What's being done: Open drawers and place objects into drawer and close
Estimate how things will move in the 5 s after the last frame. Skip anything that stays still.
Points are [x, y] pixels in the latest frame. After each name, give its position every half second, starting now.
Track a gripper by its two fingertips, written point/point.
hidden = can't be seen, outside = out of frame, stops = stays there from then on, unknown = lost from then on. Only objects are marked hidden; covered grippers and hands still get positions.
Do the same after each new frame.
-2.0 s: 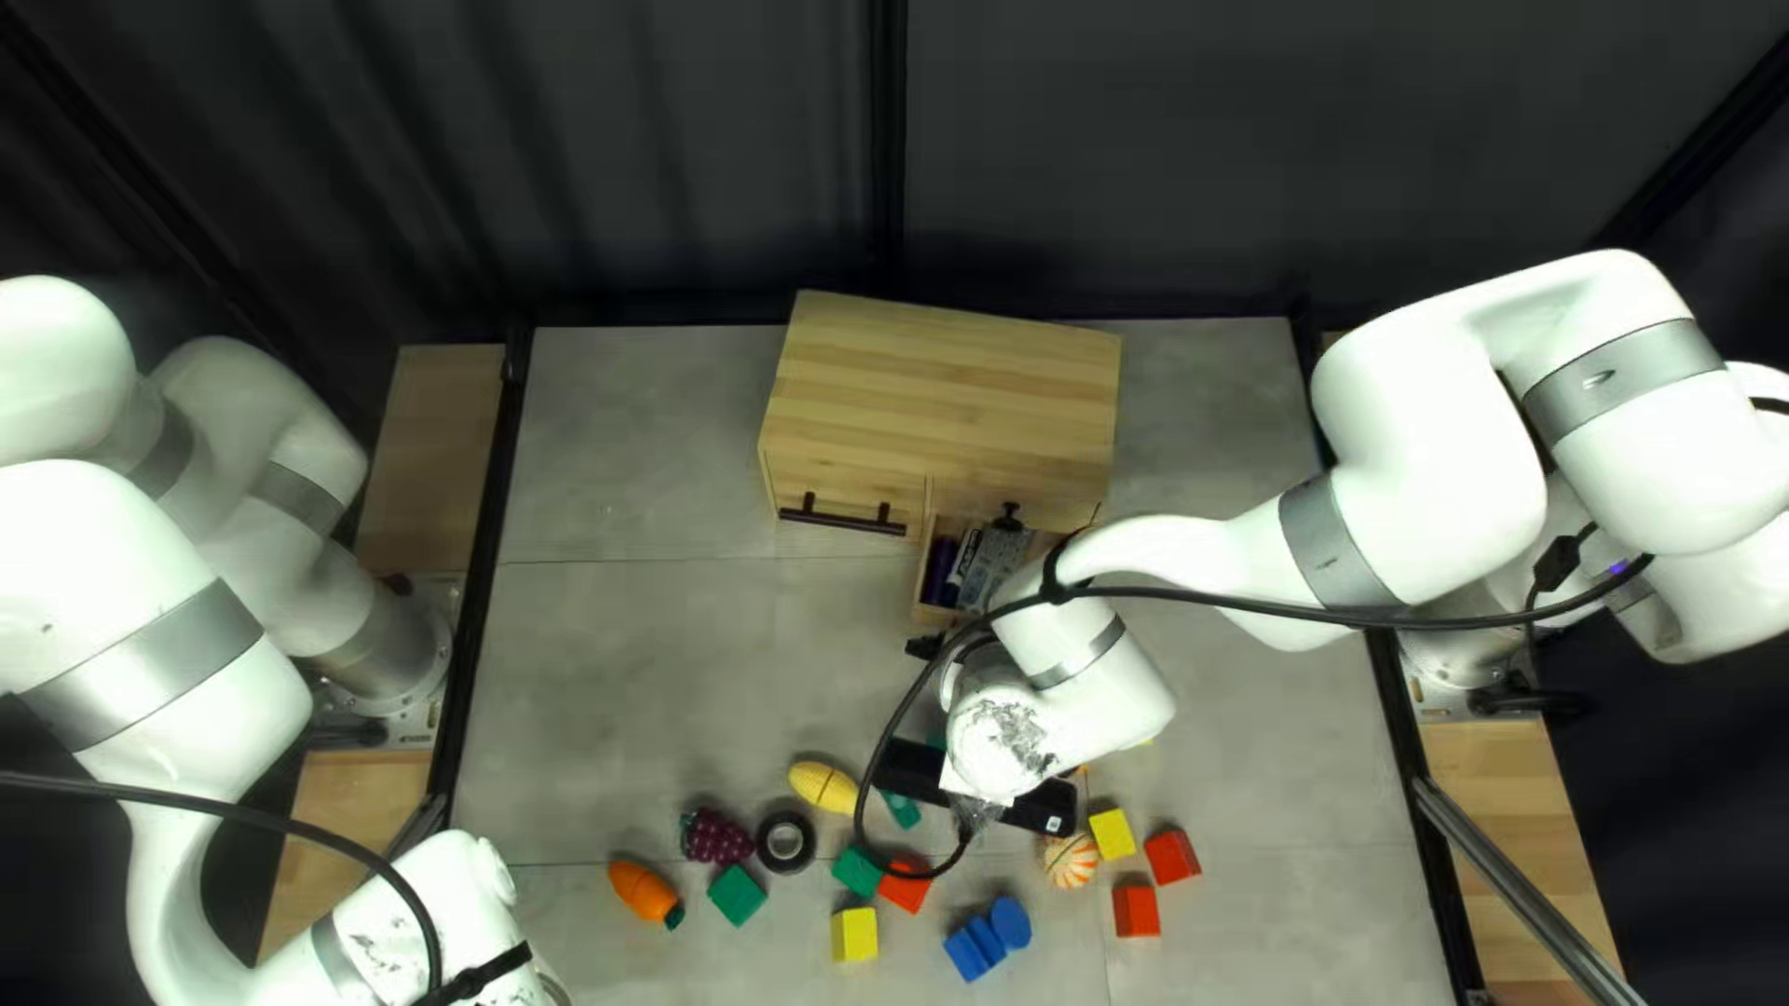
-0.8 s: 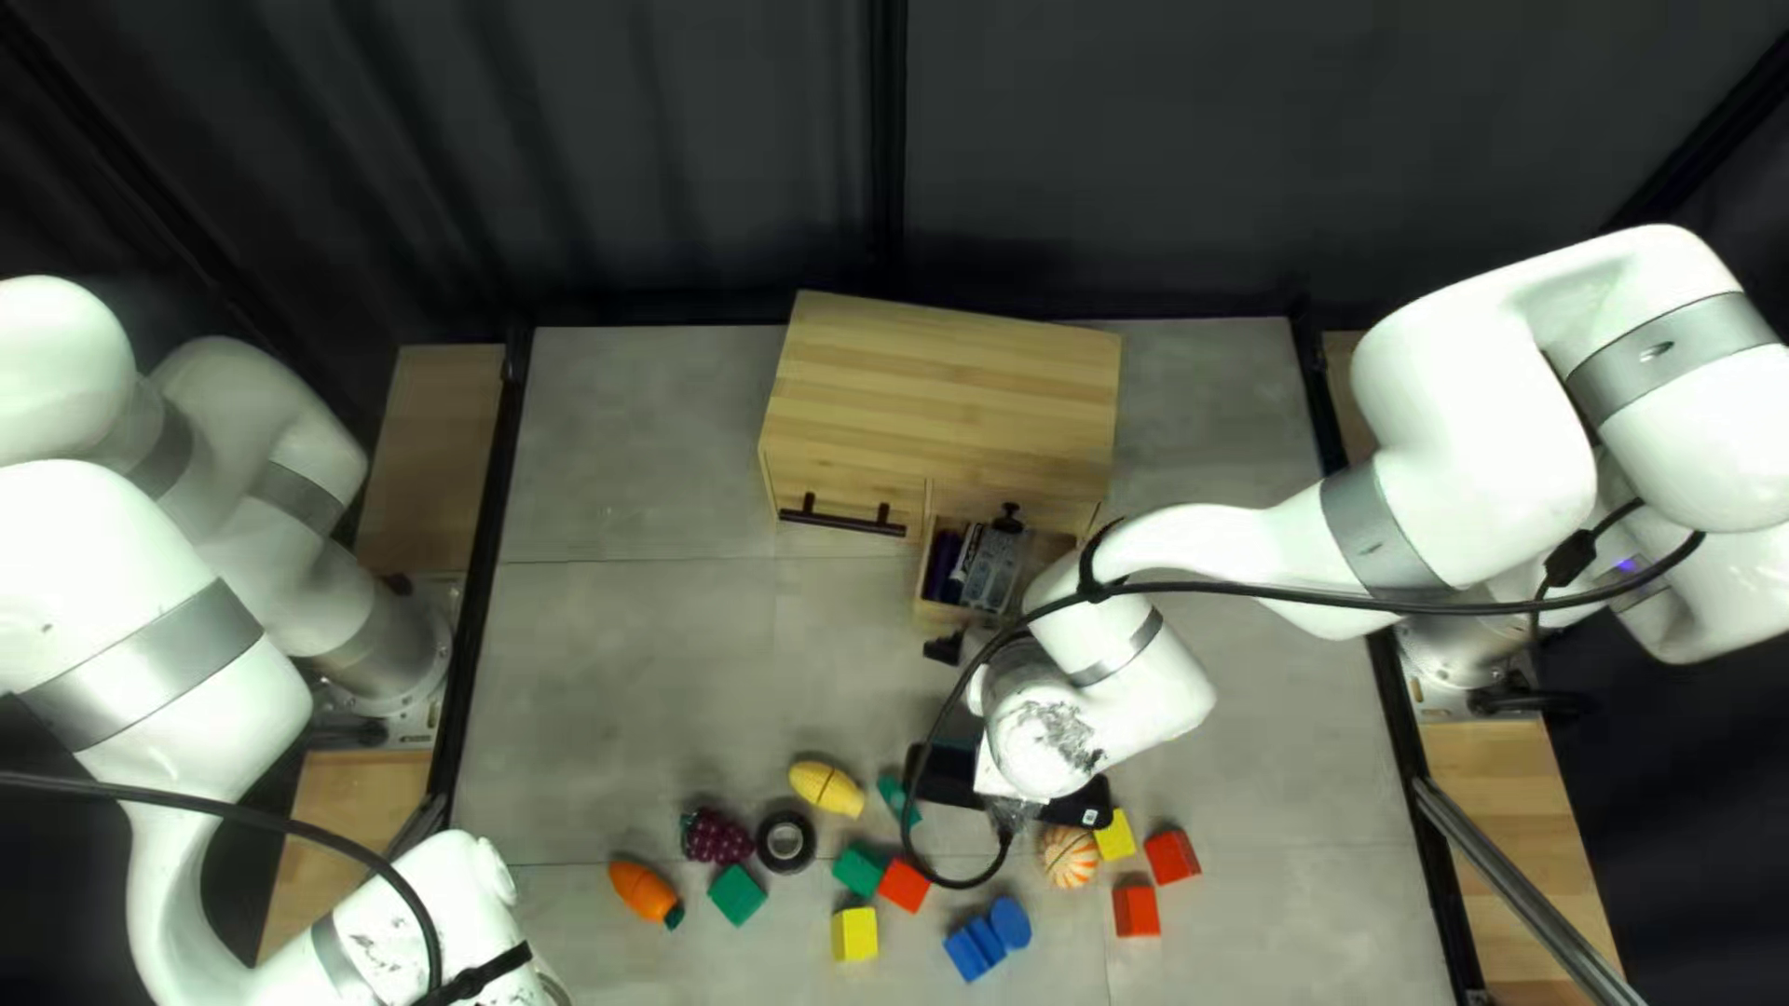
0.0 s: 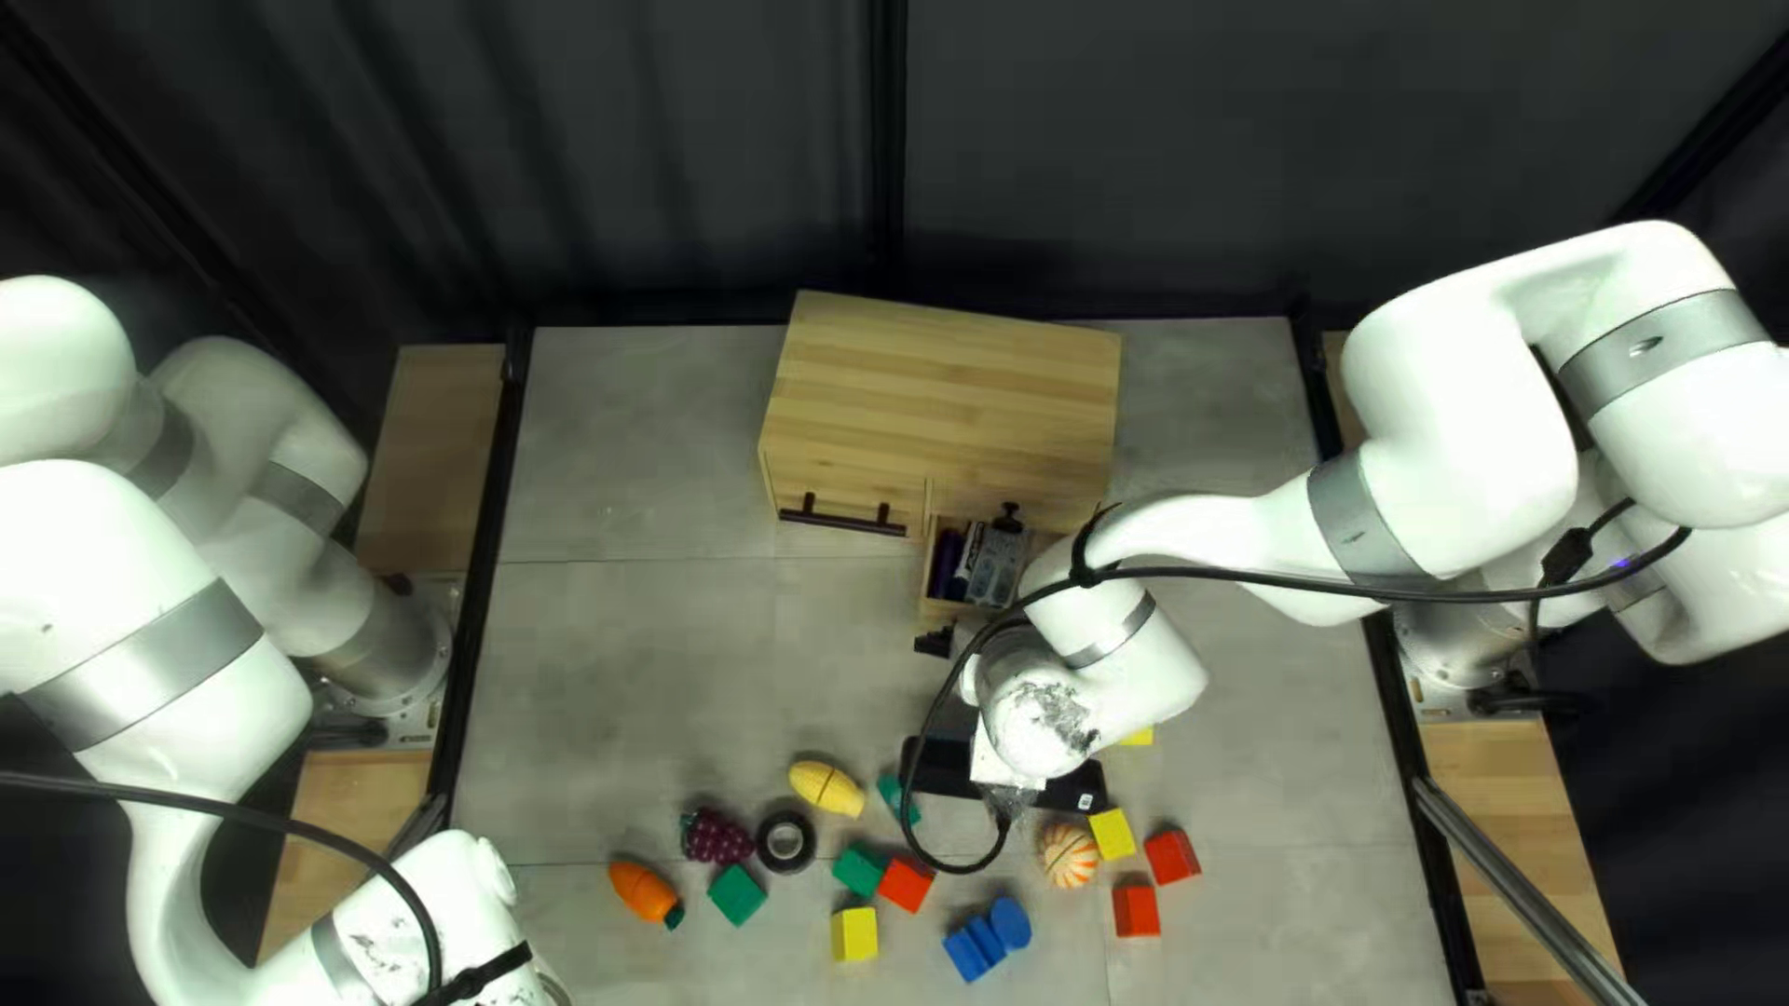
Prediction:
wooden drawer with black knob: [998, 573] [1001, 567] [1003, 559] [1003, 556] [1003, 555] [1004, 552] [1006, 549] stops
right gripper: [989, 640]/[1006, 643] [987, 632]/[1004, 635] [978, 618]/[995, 620] [982, 612]/[999, 615] [983, 609]/[1000, 612] [982, 599]/[999, 602] [986, 592]/[1002, 595] [989, 586]/[1005, 589] [989, 579]/[1006, 582] [992, 566]/[1009, 569] [997, 557]/[1014, 560]

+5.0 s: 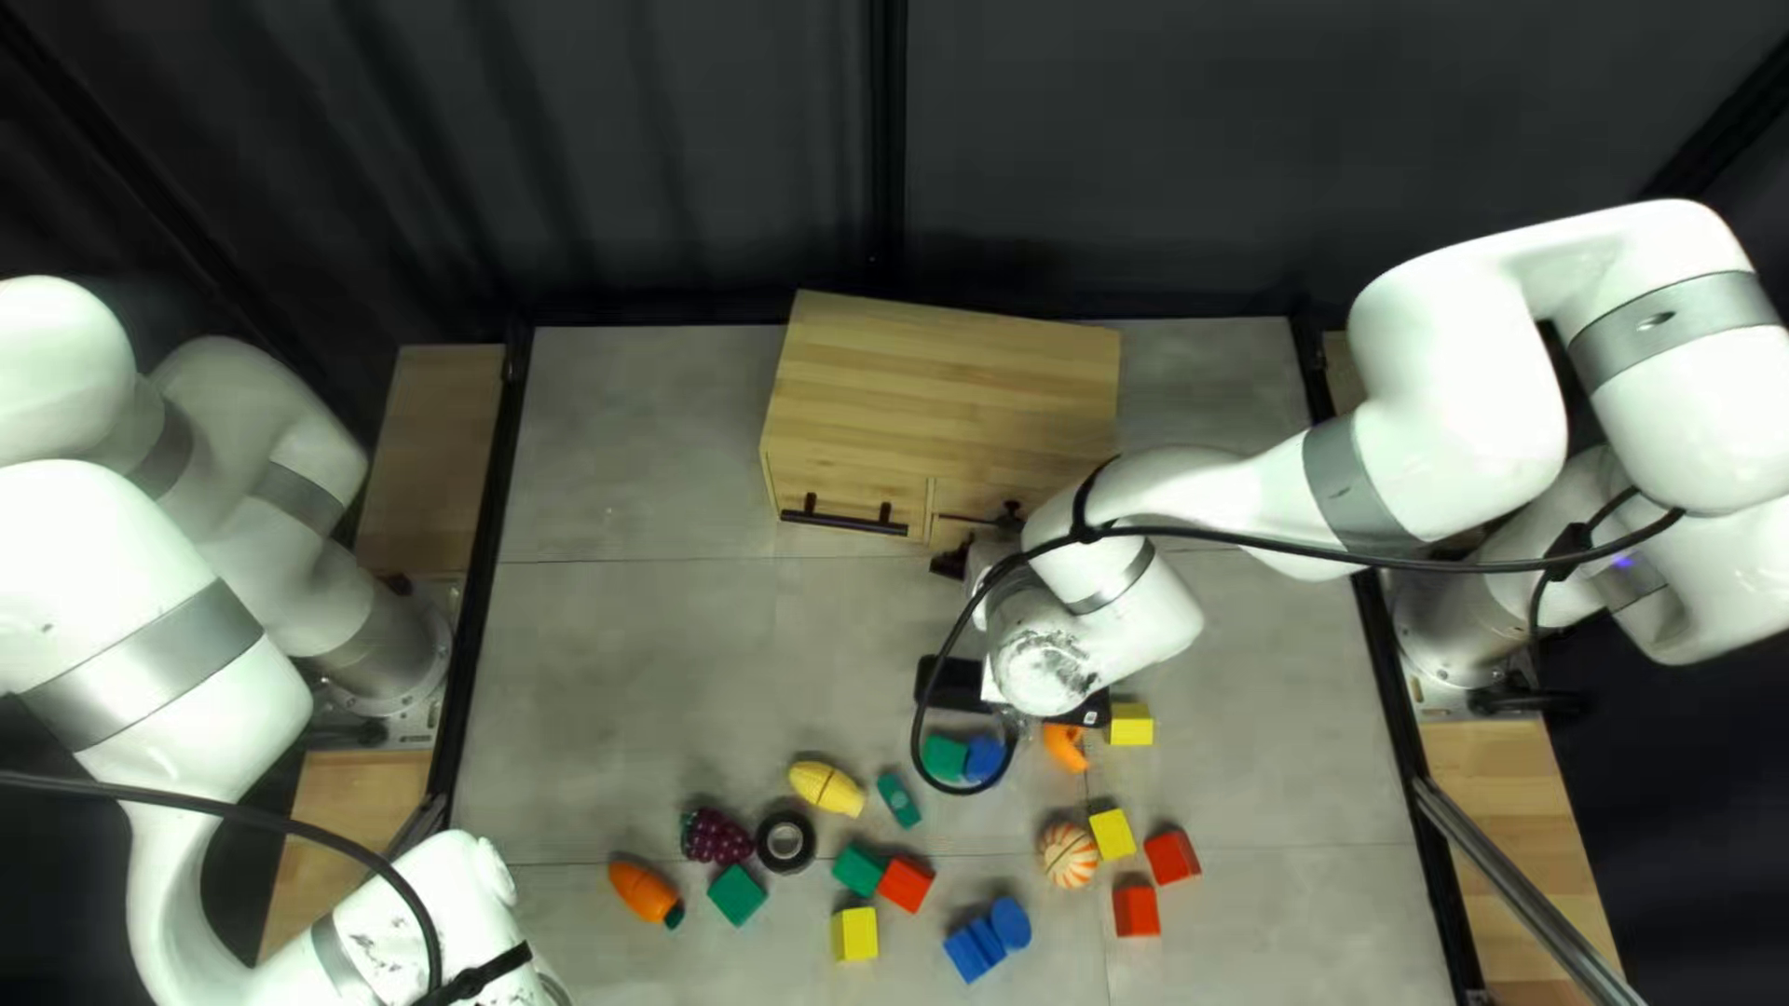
right gripper: [998, 556]/[1015, 559] [1003, 547]/[1019, 550] [1006, 559]/[1023, 562] [1027, 618]/[1043, 621] [1112, 708]/[1129, 714] [1211, 761]/[1227, 768] [1311, 813]/[1326, 823] [1405, 864]/[1419, 875] [1392, 872]/[1406, 883] stops

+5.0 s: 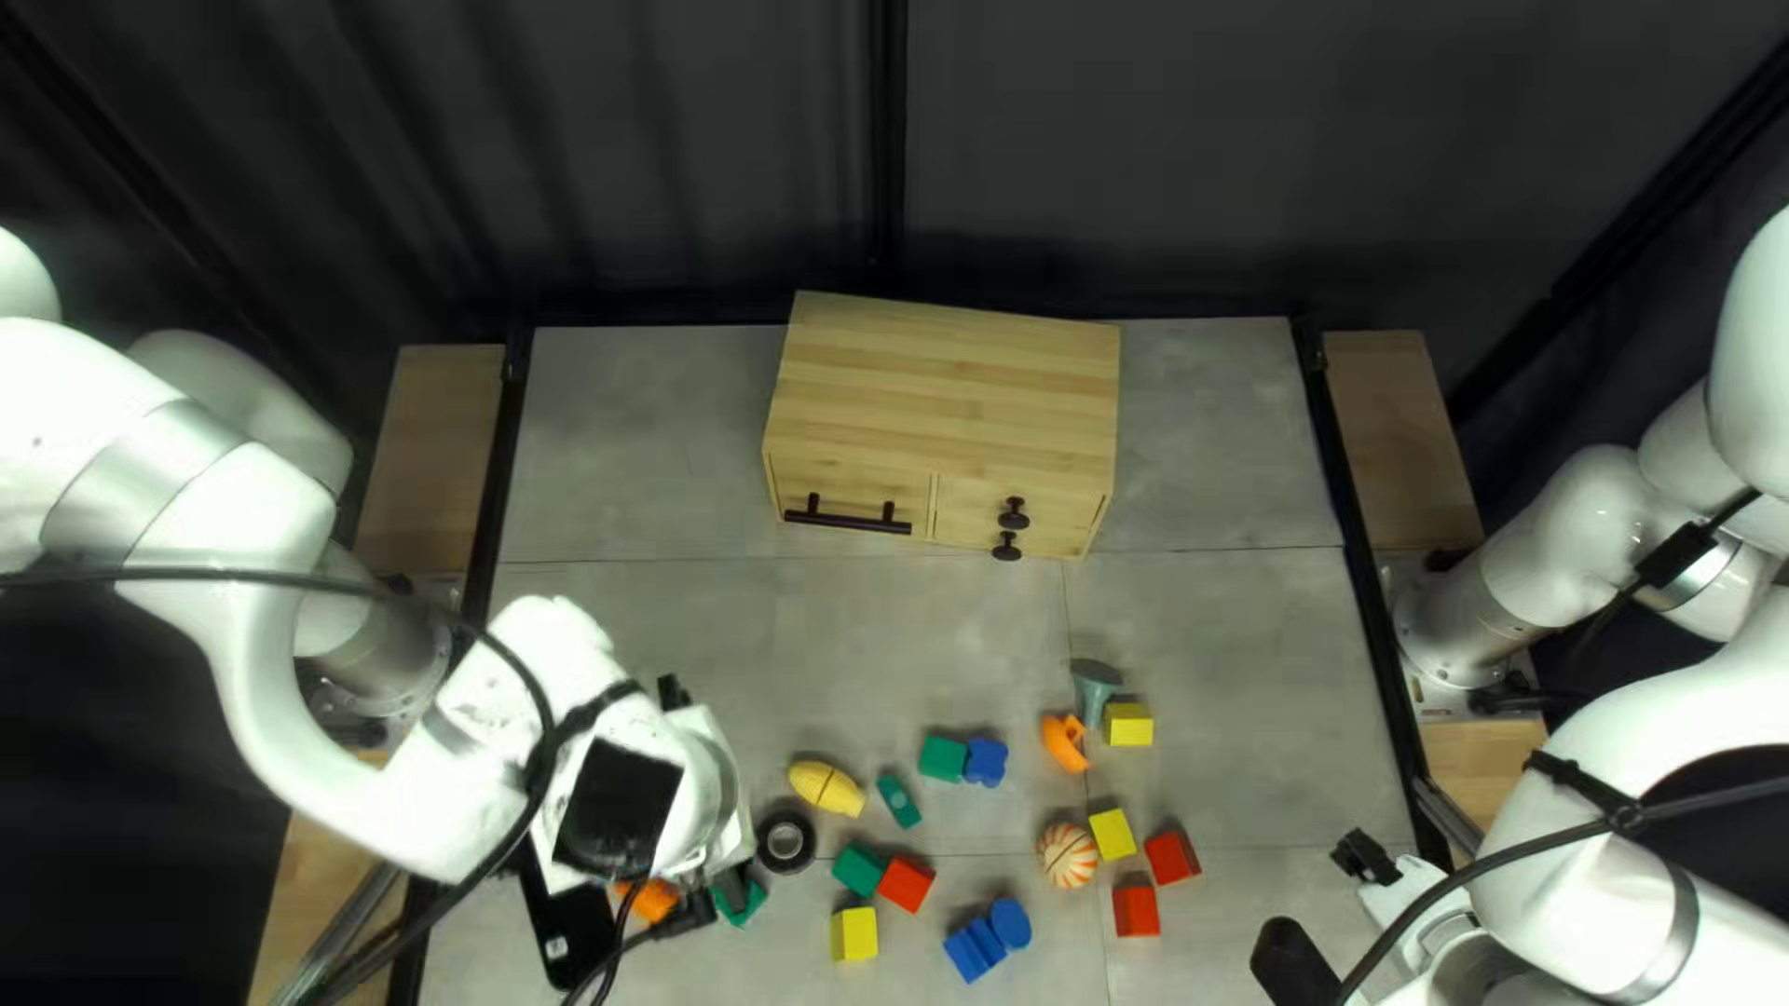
left gripper: [721, 749]/[688, 849] [733, 753]/[676, 810] [745, 757]/[664, 770] [764, 720]/[663, 705] [773, 596]/[674, 640] [768, 543]/[693, 620] [785, 559]/[737, 651] [795, 572]/[757, 668] [801, 579]/[767, 675] [806, 585]/[777, 683] [812, 582]/[784, 680]

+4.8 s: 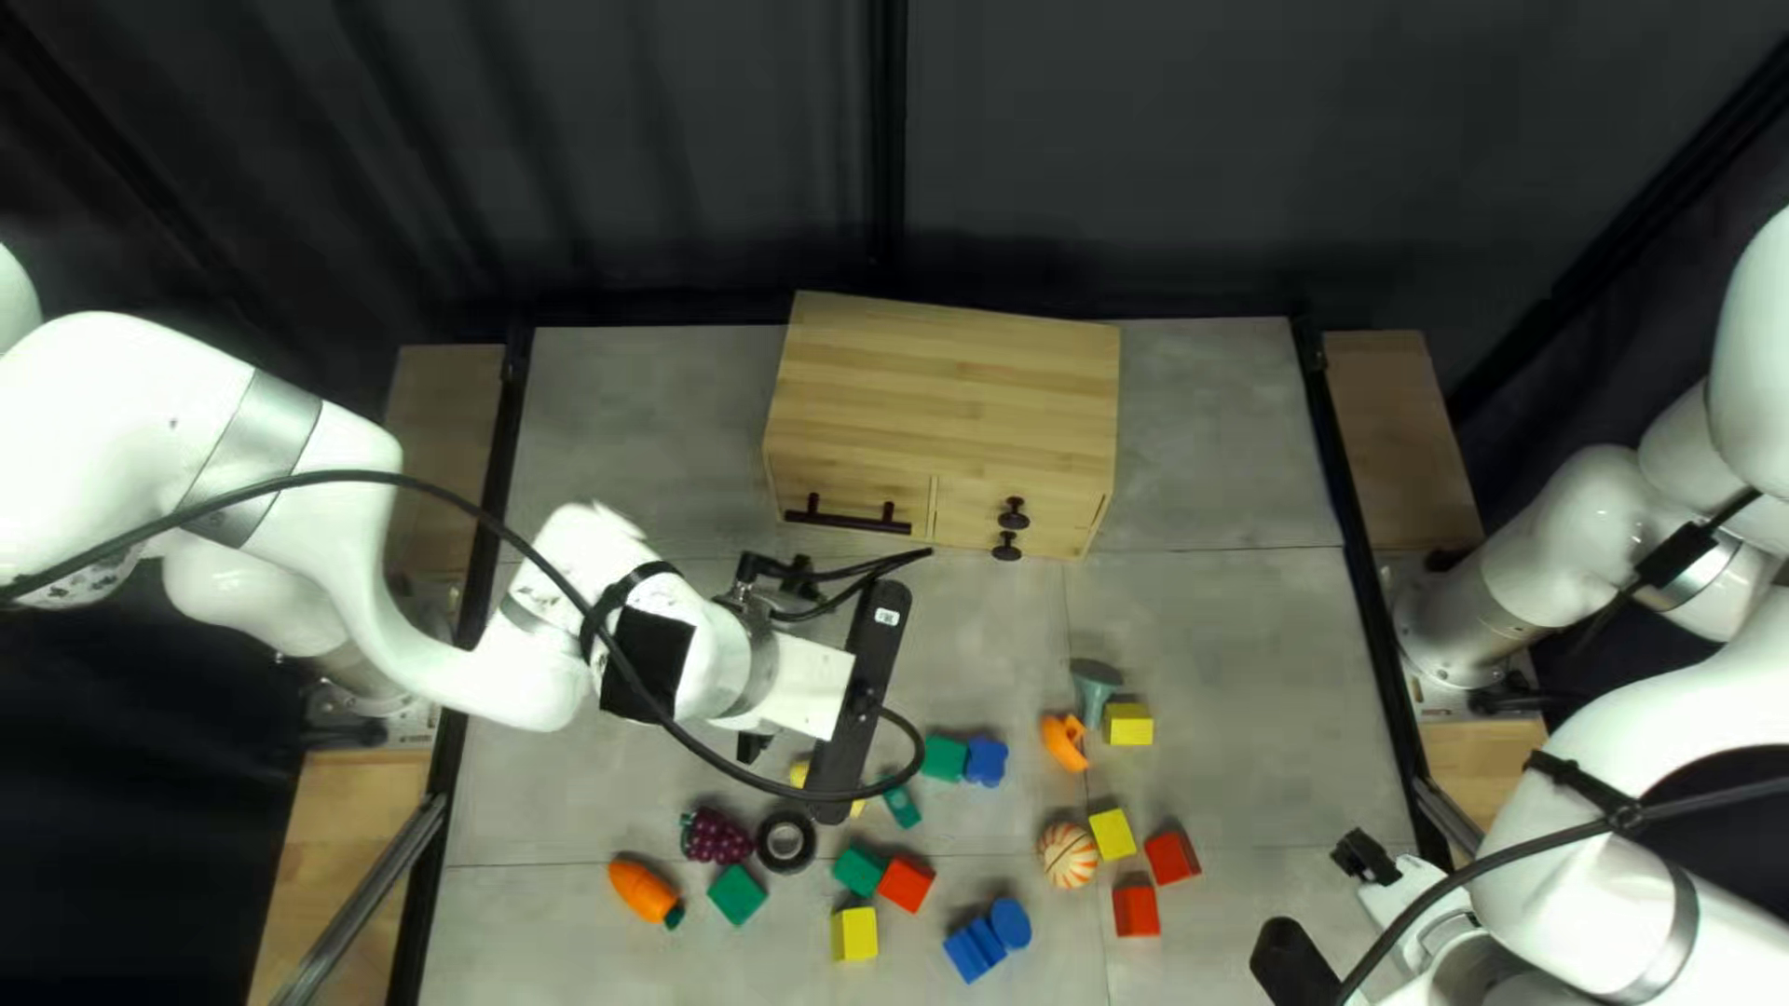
left gripper: [811, 584]/[783, 682] [816, 579]/[788, 676] [844, 581]/[816, 671] [844, 563]/[822, 648] [839, 539]/[825, 621] [839, 516]/[830, 594] [844, 507]/[835, 578] [847, 505]/[839, 569] [850, 503]/[841, 558] [848, 505]/[841, 547] [846, 507]/[841, 536]

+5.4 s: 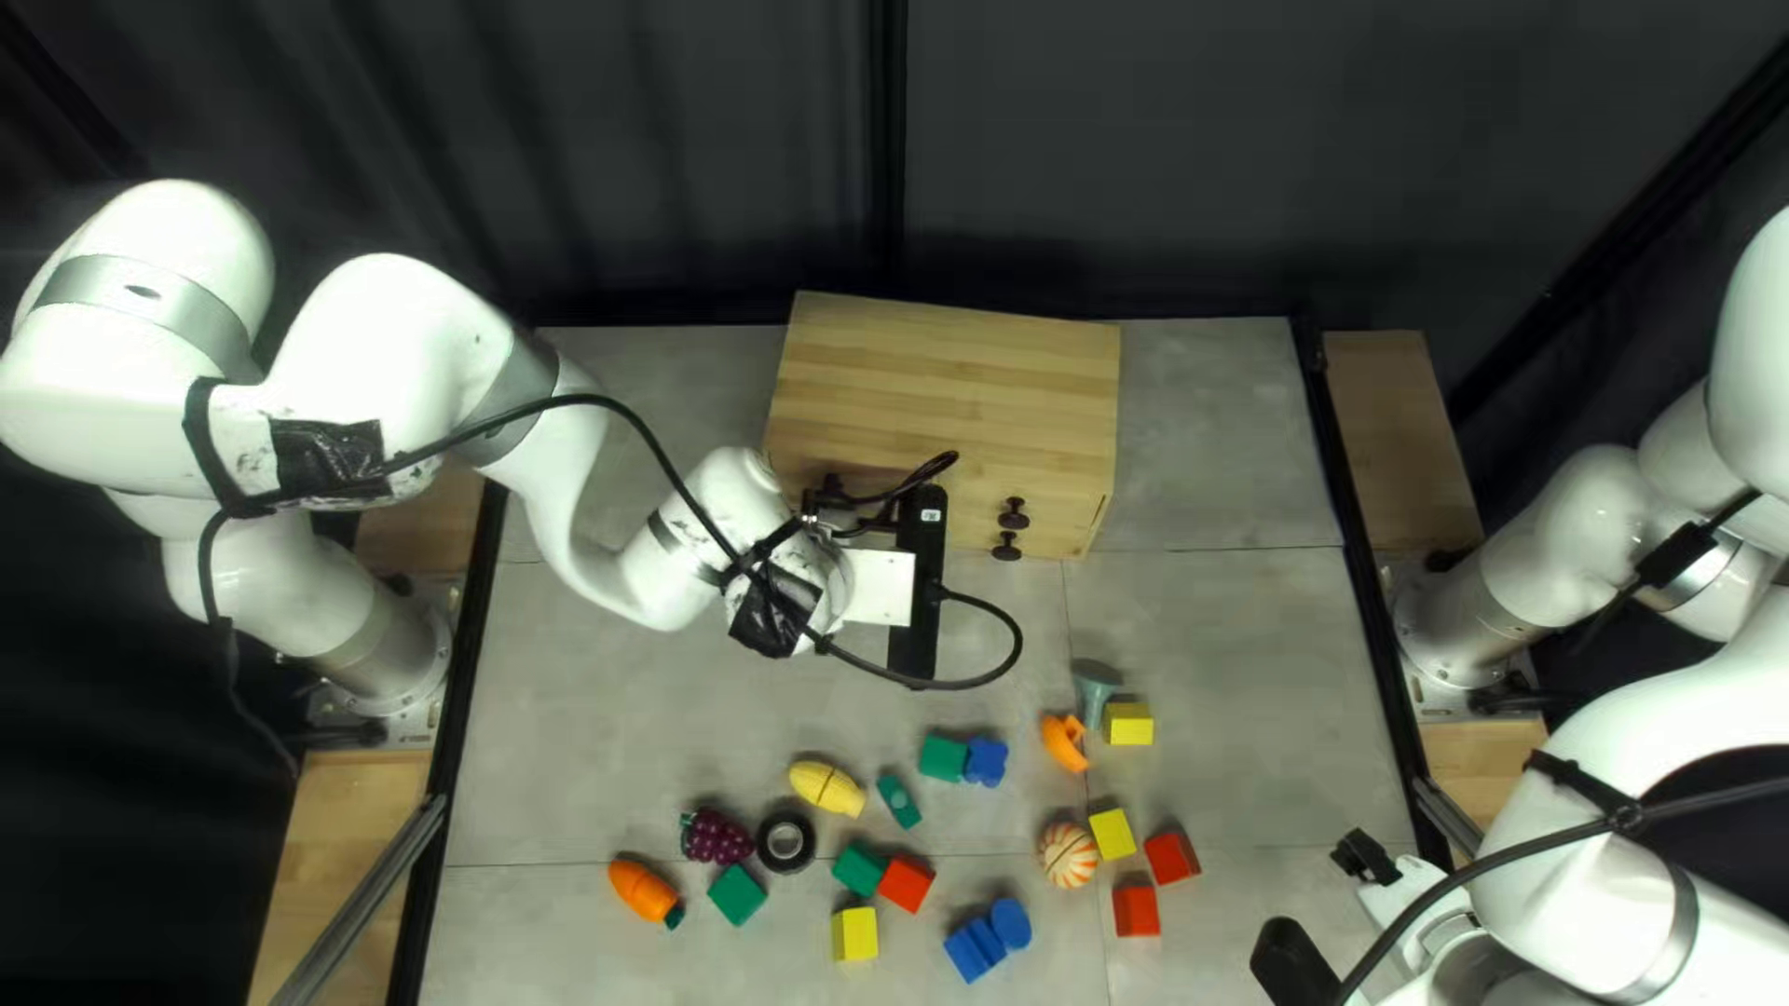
left gripper: [844, 509]/[841, 528] [841, 509]/[839, 525] [839, 514]/[836, 531] [845, 517]/[842, 534] [850, 519]/[847, 536] [850, 515]/[847, 532] [850, 514]/[847, 531] [850, 514]/[847, 531] [845, 527]/[841, 553] [840, 543]/[833, 582] [841, 541]/[831, 607]

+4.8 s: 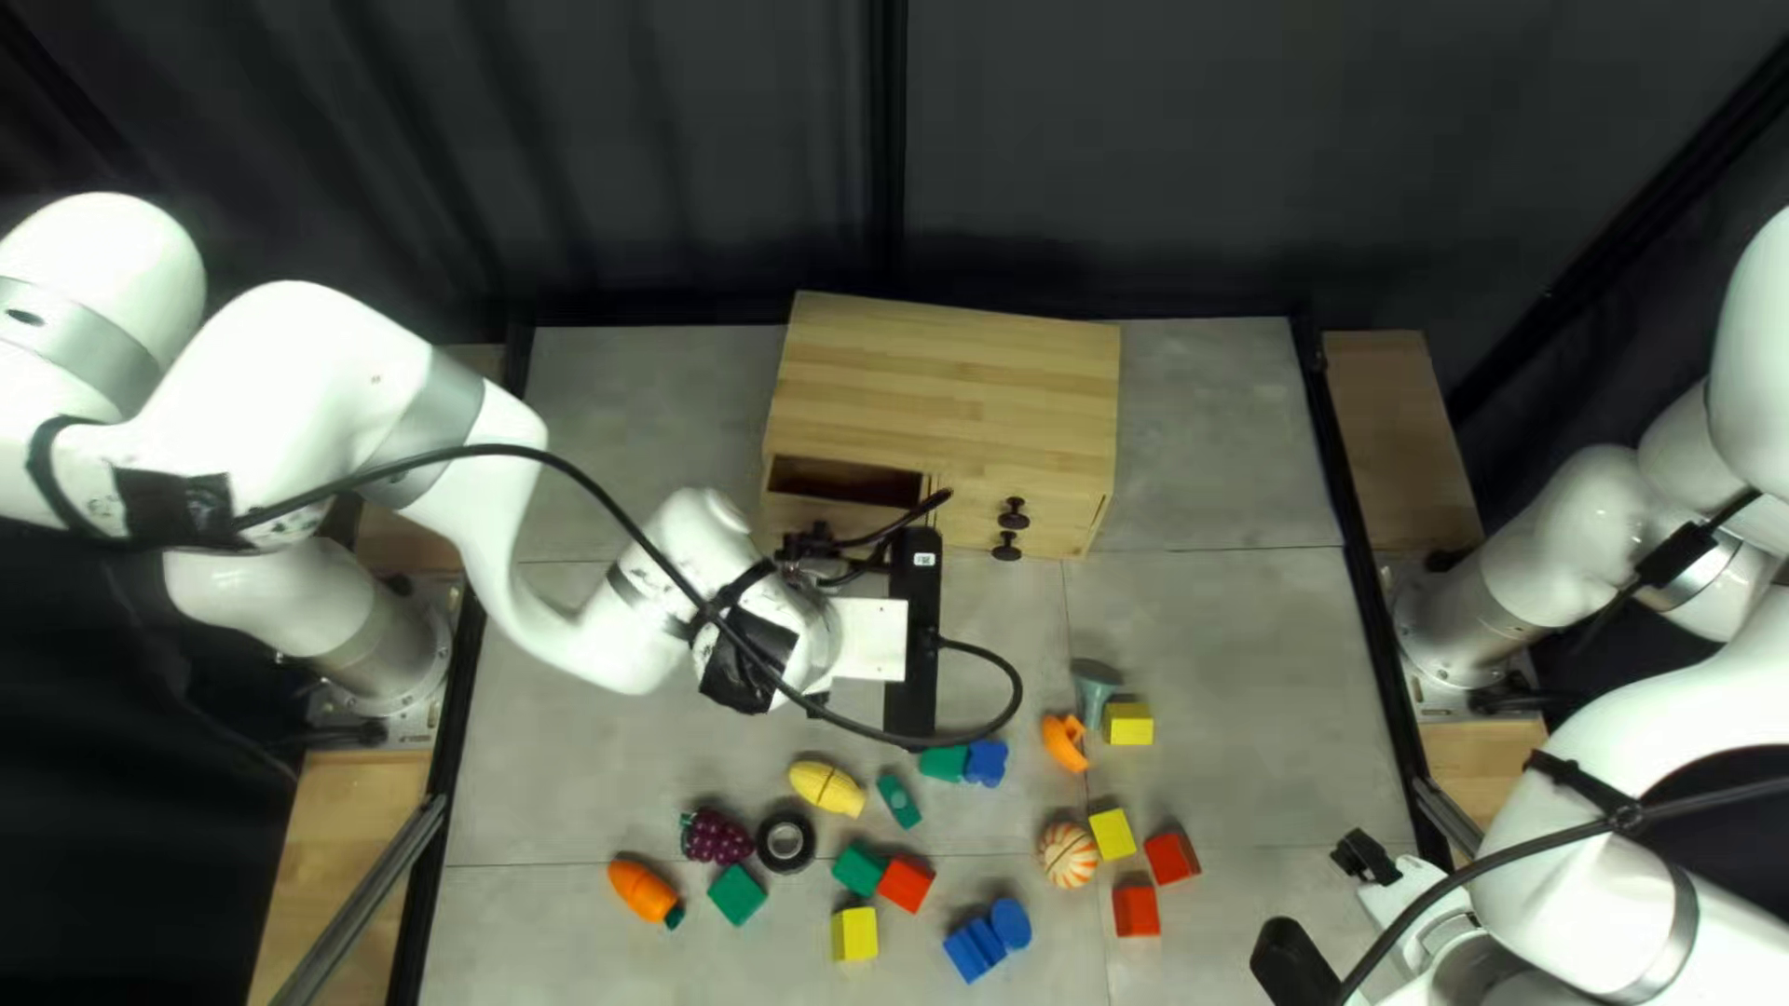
left gripper: [836, 553]/[827, 601] [847, 520]/[837, 594] [854, 496]/[846, 554] [855, 499]/[852, 527] [853, 498]/[850, 516] [847, 492]/[844, 509] [841, 489]/[839, 506] stops

